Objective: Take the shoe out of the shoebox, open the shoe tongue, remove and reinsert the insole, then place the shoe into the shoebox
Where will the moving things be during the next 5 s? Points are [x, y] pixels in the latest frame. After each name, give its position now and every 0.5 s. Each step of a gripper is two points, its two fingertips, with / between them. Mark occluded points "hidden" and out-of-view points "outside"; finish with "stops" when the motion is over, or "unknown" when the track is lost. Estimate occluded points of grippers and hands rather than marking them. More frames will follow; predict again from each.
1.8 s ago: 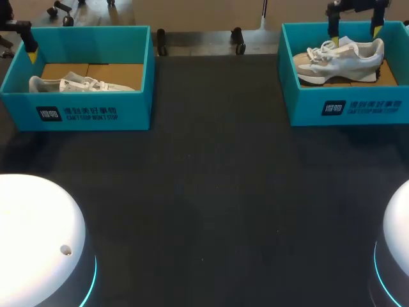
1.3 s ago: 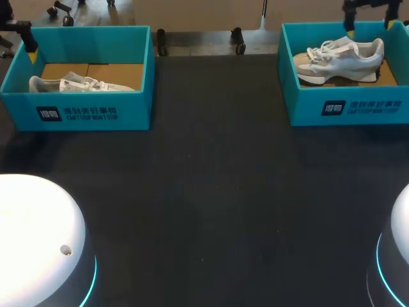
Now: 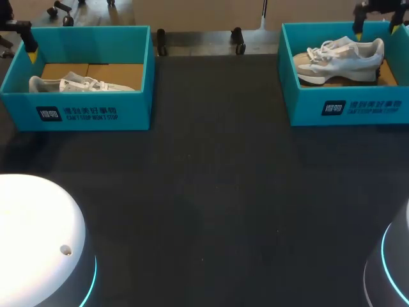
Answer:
white and beige sneaker: [340, 62] [340, 62] [340, 62] [340, 62] [340, 62] [340, 62] [340, 62] [339, 62] [338, 61] [339, 52] [344, 46]
robot's right gripper: [360, 39]/[389, 32] [362, 45]/[391, 39] [366, 48]/[390, 44] [365, 55]/[389, 51] [366, 63]/[386, 61] [365, 66]/[383, 64] [362, 66]/[386, 63] [362, 68]/[381, 66] [370, 65]/[378, 64] [375, 51]/[382, 50] [378, 39]/[387, 38]

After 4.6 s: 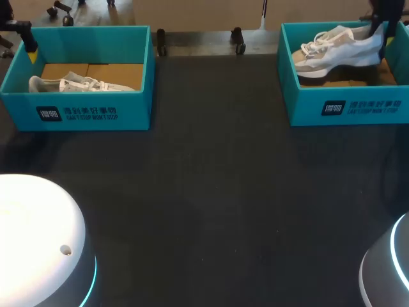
white and beige sneaker: [339, 51] [345, 45] [350, 40] [355, 35] [348, 28] [339, 27] [336, 28] [336, 29] [333, 33] [328, 44] [331, 59]
robot's right gripper: [376, 47]/[383, 46] [378, 38]/[387, 37] [393, 33]/[402, 31] [403, 29]/outside [399, 25]/[406, 24] [386, 20]/[394, 19] [387, 21]/[394, 20] [405, 15]/outside [387, 37]/[395, 37] [388, 42]/[397, 41] [393, 61]/[402, 61]

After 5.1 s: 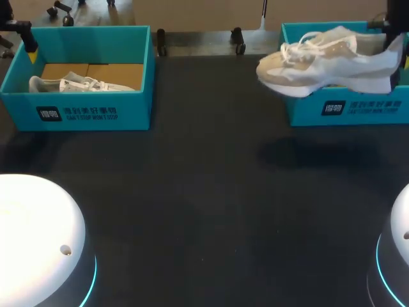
white and beige sneaker: [330, 63] [311, 107] [313, 110] [263, 152] [249, 170] [234, 188] [222, 200] [212, 208] stops
robot's right gripper: [393, 67]/[402, 66] [377, 113]/[387, 113] [379, 117]/[389, 117] [328, 158]/[336, 158] [327, 160]/[335, 161] [299, 186]/[307, 187] [282, 201]/[289, 201] [272, 208]/[279, 208] [267, 209]/[274, 209] [250, 199]/[283, 201] [262, 180]/[296, 177]

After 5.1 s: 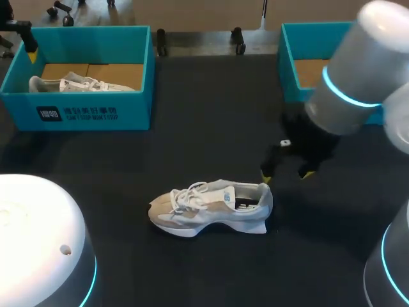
robot's right gripper: [266, 180]/[298, 176] [281, 191]/[300, 182] [297, 197]/[297, 180] [304, 206]/[300, 177] [311, 210]/[308, 180] [318, 217]/[315, 187] [297, 218]/[293, 187] [294, 220]/[290, 189] [275, 217]/[271, 188] [263, 221]/[259, 191] [255, 223]/[250, 193]

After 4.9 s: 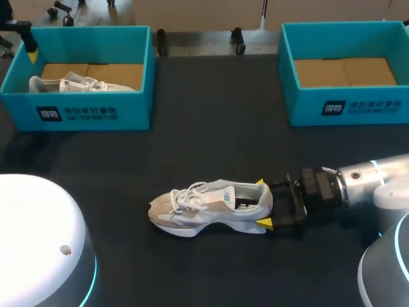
robot's left gripper: [32, 60]/outside [32, 60]/outside [32, 60]/outside [32, 60]/outside [32, 60]/outside [49, 70]/[11, 75] [48, 76]/[13, 92] [72, 102]/[44, 124] [83, 114]/[72, 139] [94, 129]/[102, 152] [96, 140]/[123, 157]
robot's right gripper: [257, 222]/[252, 192] [251, 224]/[246, 194] [245, 225]/[241, 194] [241, 224]/[237, 197] stops

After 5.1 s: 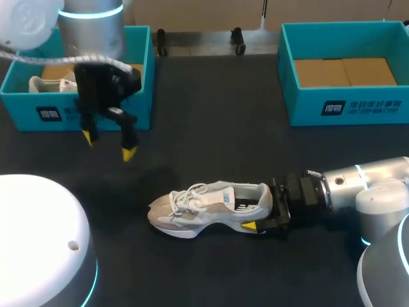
robot's left gripper: [95, 142]/[125, 156] [140, 187]/[181, 191] [153, 191]/[194, 195] [186, 189]/[224, 192] [204, 192]/[240, 195] [203, 192]/[237, 197] [196, 195]/[228, 203] [199, 198]/[219, 204] [202, 195]/[217, 199] [212, 196]/[214, 196] [199, 191]/[201, 191]

